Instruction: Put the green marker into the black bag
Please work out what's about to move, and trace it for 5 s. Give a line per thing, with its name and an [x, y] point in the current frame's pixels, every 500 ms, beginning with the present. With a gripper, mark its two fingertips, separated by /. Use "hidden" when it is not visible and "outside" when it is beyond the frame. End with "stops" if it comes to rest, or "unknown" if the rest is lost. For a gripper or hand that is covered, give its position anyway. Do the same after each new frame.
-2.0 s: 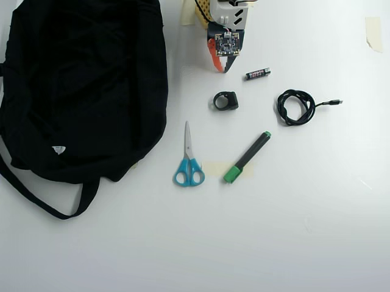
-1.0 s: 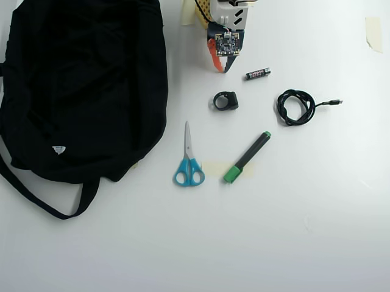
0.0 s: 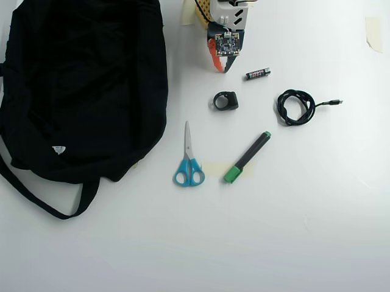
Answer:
gripper: [225, 73]/[225, 73] [225, 73]/[225, 73] [226, 75]/[226, 75] [229, 85]/[229, 85] [239, 98]/[239, 98] [247, 112]/[247, 112] [250, 135]/[250, 135] [251, 147]/[251, 147] [254, 161]/[254, 161] [254, 165]/[254, 165] [246, 167]/[246, 167]

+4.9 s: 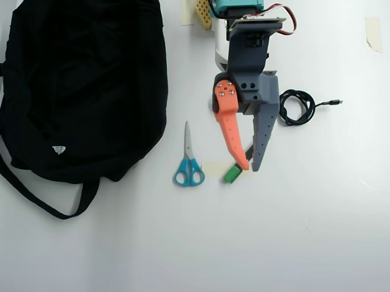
gripper: [248, 166]/[248, 166] [239, 170]/[239, 170] [238, 145]/[238, 145] [238, 130]/[238, 130] [247, 123]/[247, 123] [241, 117]/[241, 117] [241, 117]/[241, 117] [247, 116]/[247, 116] [245, 116]/[245, 116] [248, 130]/[248, 130] [251, 144]/[251, 144]

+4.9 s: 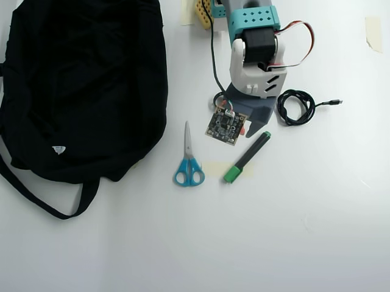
gripper: [249, 141]/[249, 141] [263, 151]/[263, 151] [260, 148]/[260, 148] [259, 148]/[252, 154] [266, 146]/[258, 153] [273, 145]/[265, 152] [273, 144]/[264, 151] [278, 148]/[267, 157] [289, 150]/[280, 159] [288, 148]/[278, 158] [278, 151]/[268, 160]

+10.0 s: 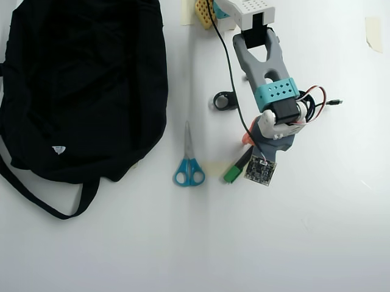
green-capped marker: [247, 157] [252, 159] [255, 161] [256, 161] [257, 161] [258, 160] [257, 151] [252, 137] [247, 128] [241, 120] [227, 114]
gripper: [271, 153]/[262, 161] [270, 153]/[264, 159] [270, 153]/[266, 157] [270, 153]/[267, 156] [270, 153]/[267, 156] [271, 153]/[268, 156] [271, 144]/[268, 147] [263, 135]/[260, 138] [249, 122]/[245, 124] [248, 119]/[244, 122] [233, 113]/[230, 116]

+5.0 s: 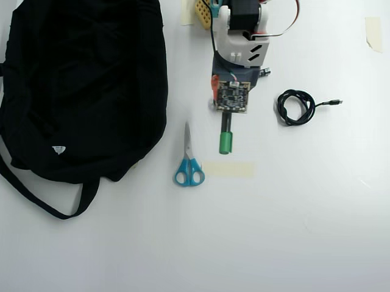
green-capped marker: [227, 114] [179, 106] [127, 87] [79, 43] [94, 60] stops
gripper: [233, 113]/[230, 116] [183, 107]/[179, 108] [138, 89]/[133, 89] [90, 52]/[86, 49] [100, 61]/[79, 48] [222, 113]/[222, 113] [238, 98]/[238, 98] [239, 87]/[238, 87] [224, 86]/[224, 86] [223, 83]/[223, 83] [223, 73]/[223, 73]

